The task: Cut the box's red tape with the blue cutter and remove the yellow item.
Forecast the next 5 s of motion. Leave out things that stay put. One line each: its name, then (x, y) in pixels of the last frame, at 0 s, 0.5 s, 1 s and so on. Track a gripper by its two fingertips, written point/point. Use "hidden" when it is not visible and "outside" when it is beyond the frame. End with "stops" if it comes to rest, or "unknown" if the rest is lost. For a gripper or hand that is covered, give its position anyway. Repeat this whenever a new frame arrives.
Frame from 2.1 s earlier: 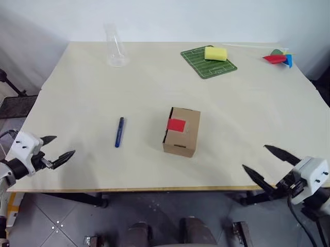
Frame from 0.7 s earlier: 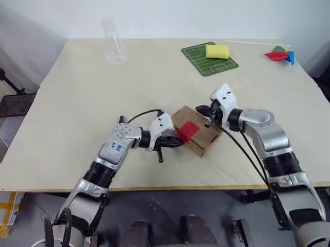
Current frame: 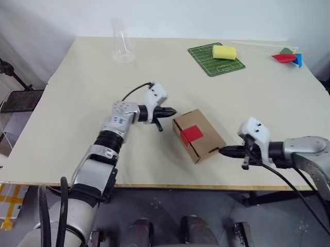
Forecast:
cardboard box with red tape: (199, 136) (198, 134) (201, 132) (203, 132) (205, 133) (202, 133) (199, 133) (200, 134) (200, 134) (202, 135) (203, 136)
yellow rectangular sponge: (224, 52) (226, 53) (229, 53) (231, 54) (231, 56) (228, 57) (226, 58) (228, 60) (227, 60) (231, 61) (233, 63)
left gripper: (177, 112)/(176, 110) (174, 127)/(173, 125) (181, 127)/(181, 124) (186, 134)/(185, 132) (203, 149)/(202, 147) (142, 138)/(132, 132) (81, 128)/(61, 117) (82, 137)/(57, 131) (127, 134)/(102, 132) (141, 135)/(118, 135) (137, 135)/(125, 134)
right gripper: (219, 151)/(220, 149) (225, 134)/(226, 132) (231, 117)/(232, 115) (216, 137)/(217, 135) (221, 124)/(222, 122) (219, 136)/(224, 122) (218, 148)/(225, 122) (220, 156)/(228, 124) (224, 157)/(232, 124) (223, 155)/(233, 121) (224, 155)/(236, 122)

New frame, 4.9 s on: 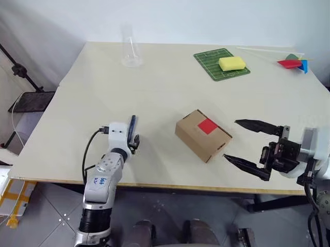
blue cutter: (131, 130) (132, 131) (161, 160) (185, 177) (191, 175) (190, 175) (190, 175) (189, 175) (189, 175) (189, 175) (190, 157)
left gripper: (138, 135)/(124, 134) (133, 135)/(129, 134) (157, 162)/(155, 159) (177, 177)/(177, 174) (182, 176)/(182, 172) (181, 176)/(182, 172) (181, 176)/(181, 172) (180, 175)/(180, 172) (180, 175)/(180, 172) (180, 175)/(180, 172) (179, 158)/(179, 153)
right gripper: (223, 154)/(235, 121) (227, 157)/(240, 123) (210, 175)/(216, 156) (205, 180)/(203, 176) (204, 177)/(203, 174) (200, 176)/(199, 173) (203, 182)/(203, 180) (204, 182)/(205, 180) (203, 178)/(203, 175) (191, 176)/(191, 173) (209, 150)/(213, 145)

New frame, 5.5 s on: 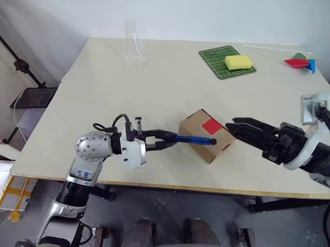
blue cutter: (191, 139) (195, 134) (196, 136) (197, 136) (200, 136) (224, 131) (234, 113) (234, 112) (232, 114) (232, 117) (235, 117)
left gripper: (178, 141)/(178, 135) (185, 136)/(185, 129) (184, 138)/(185, 132) (185, 139)/(186, 132) (180, 143)/(180, 129) (150, 126)/(148, 119) (194, 117)/(192, 114) (205, 120)/(204, 118) (204, 122)/(203, 120) (203, 123)/(202, 121) (205, 125)/(204, 123)
right gripper: (225, 125)/(233, 119) (205, 134)/(214, 128) (200, 134)/(206, 131) (200, 137)/(204, 134) (204, 137)/(208, 134) (236, 134)/(240, 131) (242, 114)/(245, 111) (239, 113)/(242, 109) (236, 116)/(240, 112) (235, 118)/(238, 114) (239, 119)/(244, 114)

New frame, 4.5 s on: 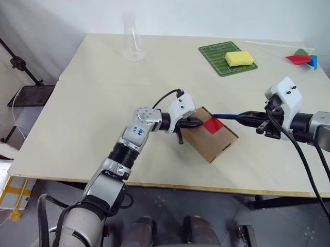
cardboard box with red tape: (208, 135) (209, 136) (212, 138) (216, 140) (216, 140) (217, 140) (216, 139) (207, 136) (209, 136) (199, 135) (191, 151)
blue cutter: (232, 117) (235, 117) (237, 118) (245, 123) (255, 135) (257, 132) (298, 113) (299, 140) (296, 140) (292, 139) (295, 141)
yellow rectangular sponge: (240, 58) (241, 60) (243, 62) (249, 63) (250, 63) (250, 63) (249, 63) (237, 59) (239, 60) (236, 59) (239, 60)
left gripper: (203, 123)/(202, 121) (205, 126)/(204, 123) (207, 128)/(206, 126) (211, 129)/(210, 127) (212, 130)/(211, 128) (212, 130)/(211, 128) (211, 119)/(210, 117) (168, 132)/(167, 130) (175, 140)/(174, 138) (181, 144)/(180, 142) (173, 157)/(172, 154)
right gripper: (235, 118)/(238, 114) (240, 119)/(244, 114) (240, 119)/(246, 113) (251, 126)/(256, 120) (263, 142)/(270, 134) (269, 138)/(276, 132) (304, 125)/(309, 121) (296, 139)/(301, 138) (250, 126)/(253, 124) (214, 144)/(216, 141) (208, 161)/(209, 157)

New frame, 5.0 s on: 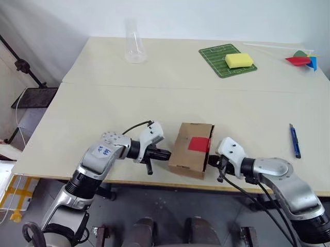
cardboard box with red tape: (191, 151) (200, 153) (199, 154) (198, 154) (199, 154) (200, 154) (200, 154) (200, 154) (200, 154) (204, 155) (205, 155)
yellow rectangular sponge: (239, 60) (240, 61) (240, 61) (239, 60) (243, 64) (244, 66) (245, 66) (247, 67) (247, 67) (249, 68) (249, 70)
left gripper: (173, 157)/(172, 154) (174, 164)/(173, 161) (175, 160)/(174, 157) (171, 135)/(170, 133) (195, 140)/(194, 138) (196, 145)/(195, 143) stops
right gripper: (208, 161)/(209, 157) (224, 157)/(226, 155) (217, 146)/(218, 143) (223, 147)/(228, 141) (218, 144)/(233, 134) (216, 134)/(232, 126) (218, 145)/(234, 137) (216, 143)/(230, 136) (216, 144)/(230, 136) (219, 158)/(232, 144) (225, 161)/(240, 148)

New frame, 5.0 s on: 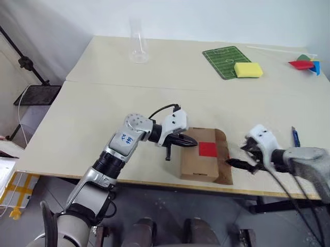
cardboard box with red tape: (205, 155) (203, 154) (202, 154) (195, 154) (199, 152) (215, 148) (236, 145) (246, 138) (246, 140) (246, 143) (249, 142)
blue cutter: (298, 144) (294, 142) (294, 142) hidden hidden (298, 143) (301, 144) (304, 145) (303, 144) (301, 143) (300, 143)
yellow rectangular sponge: (249, 70) (245, 68) (245, 68) (240, 67) (243, 68) (249, 69) (253, 69) (256, 67) (255, 67) (253, 66) (251, 67)
left gripper: (198, 145)/(197, 143) (195, 144)/(194, 142) (193, 144)/(192, 142) (190, 142)/(189, 140) (190, 143)/(189, 141) (200, 143)/(199, 141) (215, 143)/(214, 140) (217, 147)/(216, 144) (227, 144)/(226, 141) (238, 141)/(237, 138) (221, 152)/(220, 149)
right gripper: (225, 161)/(240, 148) (221, 151)/(230, 145) (214, 152)/(218, 149) (207, 151)/(210, 149) (210, 147)/(213, 145) (226, 140)/(230, 137) (243, 133)/(246, 130) (244, 120)/(246, 118) (244, 125)/(246, 123) (243, 130)/(246, 127) (249, 130)/(251, 127)

